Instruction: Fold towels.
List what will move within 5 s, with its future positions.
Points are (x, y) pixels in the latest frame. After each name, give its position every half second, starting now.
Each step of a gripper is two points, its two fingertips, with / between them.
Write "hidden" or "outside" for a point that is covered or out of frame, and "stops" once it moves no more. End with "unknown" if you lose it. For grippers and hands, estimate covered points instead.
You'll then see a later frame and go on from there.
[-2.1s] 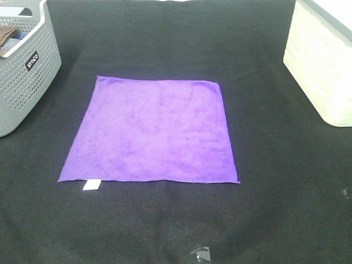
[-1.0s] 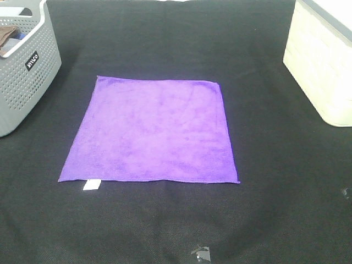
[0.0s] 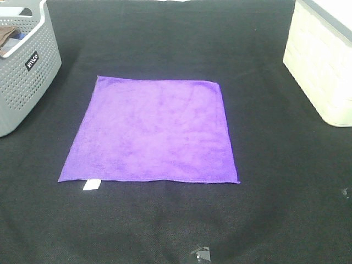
left gripper: outside outside outside outside outside outside outside (63, 156)/(23, 164) (82, 157)/(44, 165) (84, 158)/(47, 166) (96, 159)/(61, 167)
right gripper: outside outside outside outside outside outside outside (243, 148)/(278, 163) (234, 154)/(266, 171) (230, 153)/(261, 170) (210, 156)/(241, 170)

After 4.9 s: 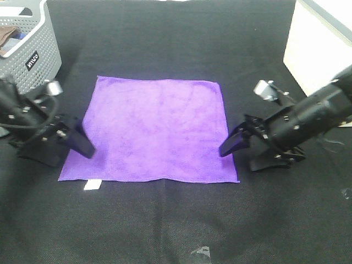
purple towel: (154, 132) (151, 130) (151, 130) (152, 130) (150, 132) (151, 121) (153, 112) stops
left gripper: (91, 157)/(56, 166) (110, 164)/(76, 170) (105, 172)/(84, 175) (99, 179)/(91, 181) (84, 183)/(80, 185) (77, 143)/(74, 146) (97, 102)/(93, 104) (110, 97)/(106, 98) (104, 100)/(98, 100) (103, 100)/(83, 97) (102, 88)/(72, 88)
right gripper: (221, 155)/(252, 169) (178, 160)/(210, 171) (189, 169)/(208, 176) (203, 179)/(209, 182) (205, 161)/(209, 163) (204, 129)/(207, 131) (204, 82)/(207, 84) (206, 99)/(209, 100) (201, 101)/(217, 105) (200, 98)/(224, 103) (208, 86)/(232, 91)

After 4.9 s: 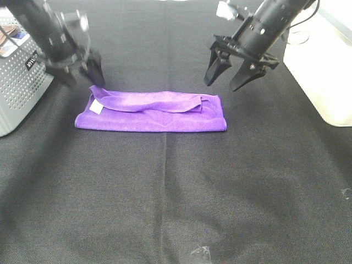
purple towel: (152, 112) (152, 112) (152, 112) (153, 112) (155, 112) (142, 109) (139, 109) (159, 110) (164, 109) stops
left gripper: (102, 86)/(73, 86) (99, 97)/(69, 101) (101, 102)/(73, 108) (109, 104)/(86, 110) (113, 110)/(103, 113) (102, 104)/(98, 104) (114, 97)/(110, 97) (151, 99)/(147, 100) (192, 85)/(169, 84) (166, 54)/(132, 51) (106, 59)/(68, 54)
right gripper: (207, 85)/(232, 91) (209, 88)/(235, 94) (209, 88)/(235, 94) (209, 88)/(235, 95) (209, 88)/(236, 95) (214, 86)/(240, 92) (226, 69)/(254, 72) (237, 44)/(266, 46) (242, 21)/(274, 25) (238, 11)/(269, 18) (229, 28)/(260, 33)

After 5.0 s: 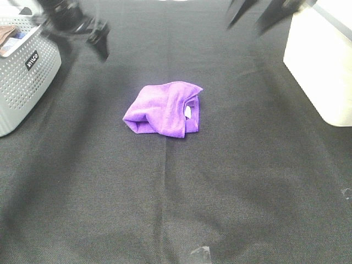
left gripper: (106, 59)/(68, 54) (82, 56)/(43, 51) (68, 53)/(29, 50) (69, 53)/(30, 50) (69, 53)/(30, 50) (69, 53)/(30, 50) (69, 53)/(30, 50) (62, 55)/(23, 49) (52, 51)/(12, 43) outside outside
right gripper: (229, 28)/(260, 33) (174, 71)/(197, 78) (144, 101)/(162, 109) (161, 98)/(178, 104) (179, 90)/(195, 98) (158, 91)/(174, 101) (156, 100)/(171, 109) (172, 70)/(193, 75) (190, 21)/(216, 26) outside outside

